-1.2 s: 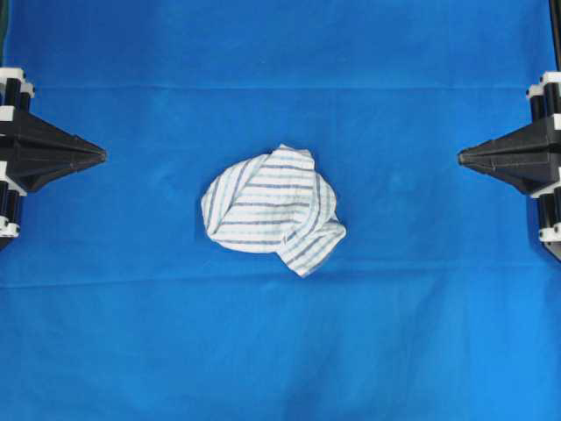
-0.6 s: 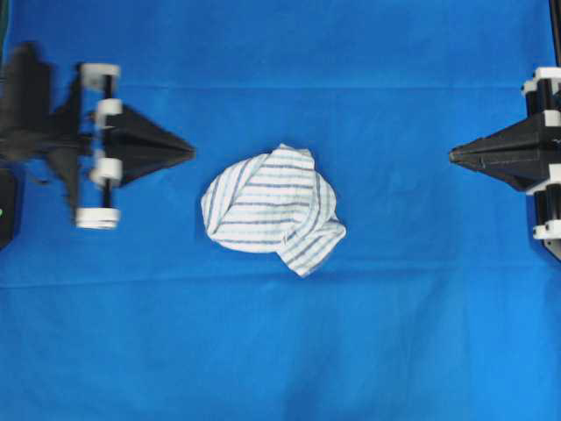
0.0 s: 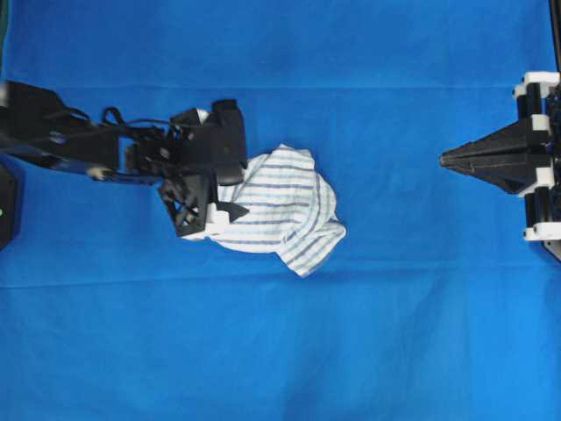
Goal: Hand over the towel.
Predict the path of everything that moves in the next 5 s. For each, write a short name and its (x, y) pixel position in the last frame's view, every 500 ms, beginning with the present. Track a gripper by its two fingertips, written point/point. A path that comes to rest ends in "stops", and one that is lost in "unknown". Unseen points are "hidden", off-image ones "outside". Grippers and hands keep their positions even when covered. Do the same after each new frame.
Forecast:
white towel with blue stripes: (272, 207) (273, 206) (286, 174) (299, 141) (304, 128) (298, 127) (274, 125) (269, 129) (268, 131) (315, 123) (316, 137)
robot's left gripper: (255, 160)/(260, 218) (257, 182)/(261, 211) (272, 151)/(273, 158) (280, 106)/(280, 114) (280, 105)/(280, 114) (280, 105)/(281, 114) (281, 103)/(282, 111) (282, 111)/(283, 120) (282, 105)/(283, 126) (210, 65)/(213, 153) (174, 61)/(174, 151)
robot's right gripper: (436, 184)/(434, 164) (432, 187)/(431, 167) (432, 188)/(430, 168) (423, 191)/(421, 171) (414, 170)/(413, 150) (350, 193)/(352, 117) (254, 183)/(263, 112) (244, 162)/(249, 128) (246, 157)/(249, 134) (308, 155)/(310, 131) (313, 167)/(315, 145)

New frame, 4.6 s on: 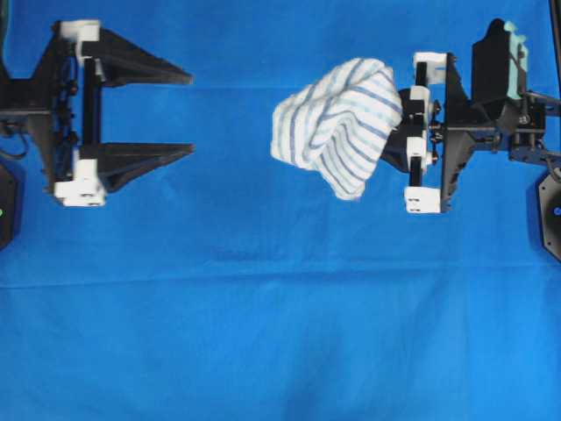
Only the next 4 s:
white towel with blue stripes: (338, 123) (307, 144) (281, 170) (277, 171) (272, 172) stops
robot's left gripper: (183, 63)/(184, 151) (174, 62)/(175, 151) (175, 66)/(176, 154) (176, 68)/(177, 155) (176, 68)/(177, 155) (177, 69)/(178, 156) (171, 75)/(172, 160) (49, 81)/(45, 168) (38, 121)/(33, 195)
robot's right gripper: (326, 157)/(328, 133) (300, 173)/(302, 152) (288, 195)/(291, 178) (288, 197)/(292, 177) (286, 197)/(298, 139) (347, 160)/(355, 87) (364, 162)/(371, 88) (461, 172)/(465, 98) (478, 195)/(480, 133)

